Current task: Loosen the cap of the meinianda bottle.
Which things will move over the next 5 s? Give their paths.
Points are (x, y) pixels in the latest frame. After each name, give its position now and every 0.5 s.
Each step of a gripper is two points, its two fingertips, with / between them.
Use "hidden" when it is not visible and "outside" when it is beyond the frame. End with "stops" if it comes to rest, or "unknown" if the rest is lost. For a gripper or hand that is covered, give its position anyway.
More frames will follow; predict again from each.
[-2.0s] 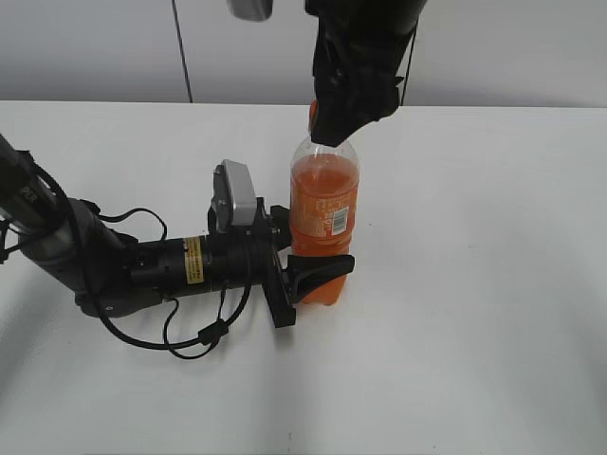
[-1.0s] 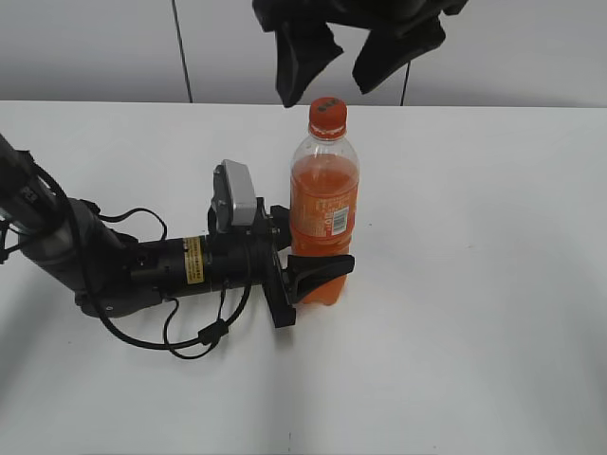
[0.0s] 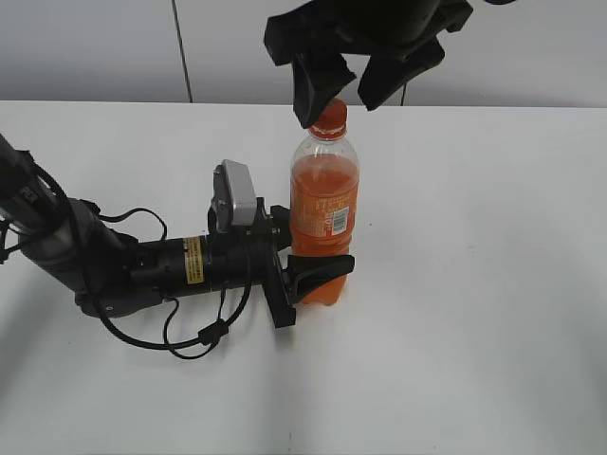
robot's right gripper: (306, 126)/(358, 111) (304, 124)/(354, 110) (302, 136)/(352, 121) (305, 139)/(347, 126) (305, 140)/(347, 126) (305, 140)/(347, 127) (306, 136)/(348, 123) (314, 132)/(339, 123) (320, 137)/(335, 119) (330, 138)/(327, 113) (336, 137)/(321, 113)

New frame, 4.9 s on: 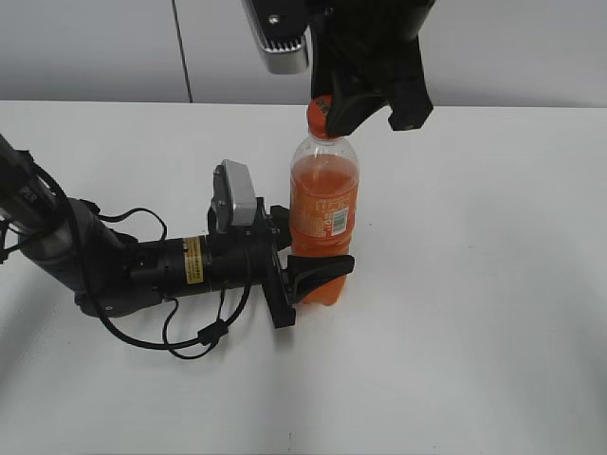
orange bottle cap: (325, 113) (328, 92) (334, 61) (447, 119) (456, 199) (438, 240) (436, 257) (425, 263) stops
robot's left gripper: (331, 235)/(341, 260) (331, 235)/(341, 260) (331, 234)/(341, 260) (331, 234)/(341, 260) (331, 235)/(341, 260) (331, 235)/(341, 260) (331, 235)/(341, 260) (331, 235)/(341, 260) (331, 235)/(341, 260) (324, 237)/(338, 271) (332, 195)/(346, 231)
robot's right gripper: (335, 137)/(322, 113) (340, 115)/(323, 89) (338, 84)/(352, 65) (434, 140)/(455, 132) (444, 217)/(464, 211) (427, 257)/(445, 251) (427, 275)/(445, 269) (416, 278)/(455, 266) stops

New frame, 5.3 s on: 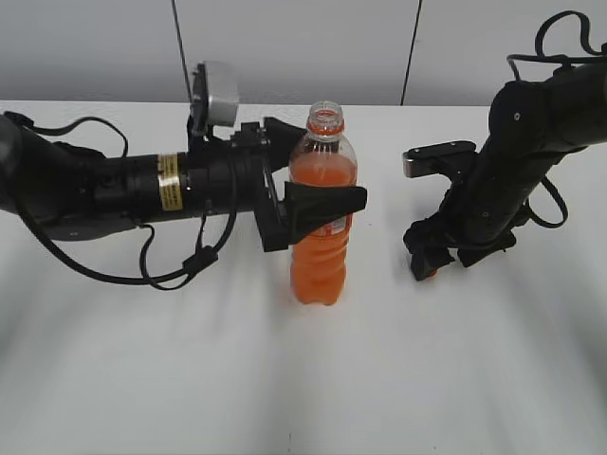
robot's left gripper: (334, 150)/(349, 187) (325, 54)/(345, 87) outside (49, 53)/(105, 50) outside/(52, 149) outside/(38, 167) outside/(35, 165) outside/(8, 128) outside outside outside
robot's right gripper: (419, 283)/(458, 271) (420, 278)/(459, 266) (438, 202)/(484, 191) (451, 183)/(501, 174) (457, 183)/(507, 174) (519, 177)/(577, 170) (571, 179)/outside (585, 170)/outside outside outside outside

